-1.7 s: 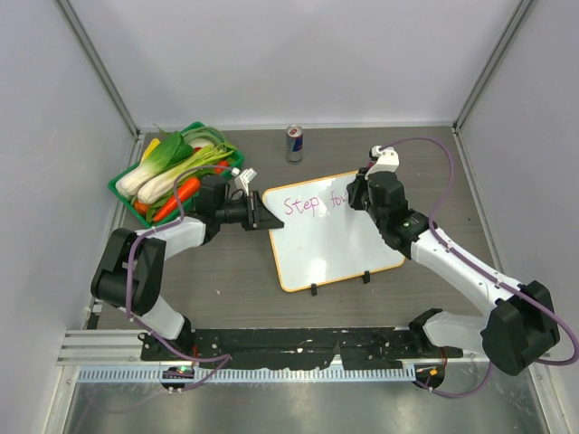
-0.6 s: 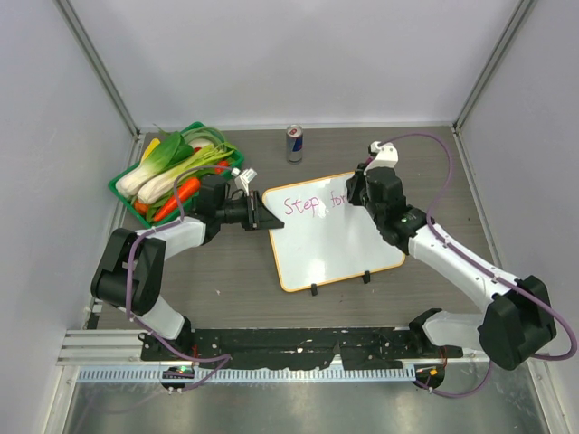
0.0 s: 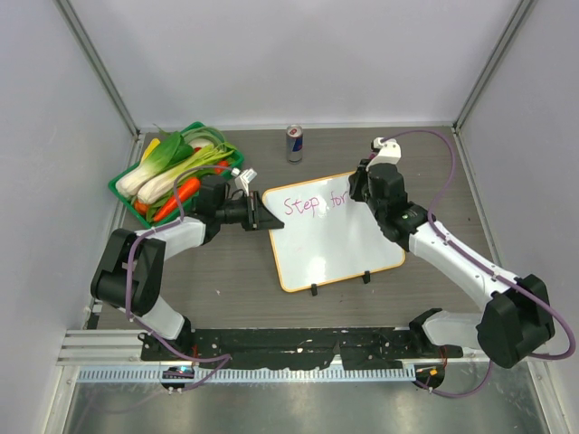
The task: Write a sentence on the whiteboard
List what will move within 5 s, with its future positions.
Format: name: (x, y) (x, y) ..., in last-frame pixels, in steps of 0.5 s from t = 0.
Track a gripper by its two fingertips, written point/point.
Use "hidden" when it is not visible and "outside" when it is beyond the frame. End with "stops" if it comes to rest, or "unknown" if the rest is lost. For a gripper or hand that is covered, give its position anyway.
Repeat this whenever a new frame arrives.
magenta marker: (360, 175) (361, 175) (362, 175) (364, 179) (365, 180) (365, 176) (366, 176) (366, 176) (366, 174) (374, 173) (373, 174)
robot's right gripper: (353, 178)/(357, 178) (355, 179)/(358, 179) (354, 180)/(358, 180) (356, 184)/(360, 185) (358, 185)/(361, 185) (358, 180)/(362, 181) (360, 186)/(364, 187) (361, 183)/(364, 184) (359, 178)/(363, 179) (367, 176)/(371, 177) (366, 179)/(370, 179)

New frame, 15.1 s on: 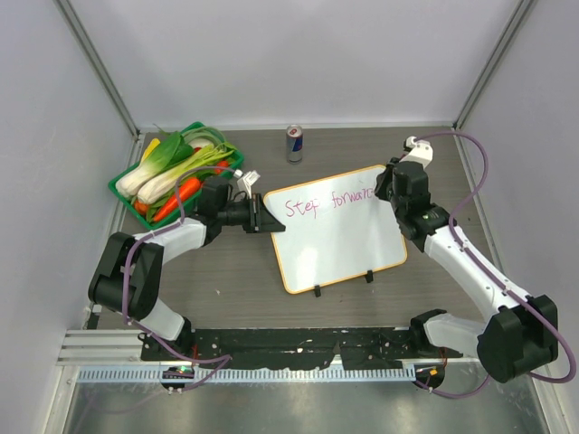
magenta marker: (388, 174) (387, 166) (386, 164) (387, 169) (388, 174) (389, 175) (391, 175) (390, 179) (384, 196) (362, 203) (326, 210)
robot's right gripper: (381, 178)/(385, 179) (382, 165)/(385, 166) (381, 167)/(384, 168) (380, 175)/(384, 176) (381, 181)/(384, 182) (382, 181)/(386, 182) (387, 173)/(391, 174) (374, 179)/(377, 180) (372, 199)/(375, 200) (347, 208)/(350, 208) (313, 216)/(316, 215)

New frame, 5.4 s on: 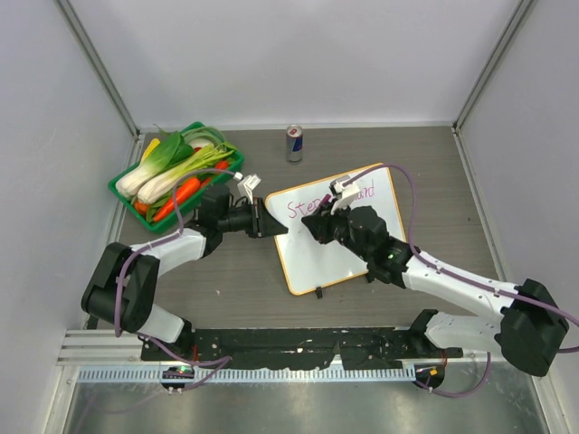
magenta marker: (314, 212) (312, 213) (312, 216) (314, 219) (316, 217) (318, 215) (319, 216) (320, 217) (320, 216) (321, 212) (326, 210)
robot's right gripper: (304, 219)/(307, 217) (302, 219)/(305, 218) (303, 221)/(306, 220) (306, 226)/(309, 224) (309, 220)/(312, 219) (309, 218)/(313, 217) (311, 221)/(314, 220) (313, 222)/(316, 221) (313, 221)/(317, 220) (313, 215)/(316, 215) (318, 213)/(321, 212)

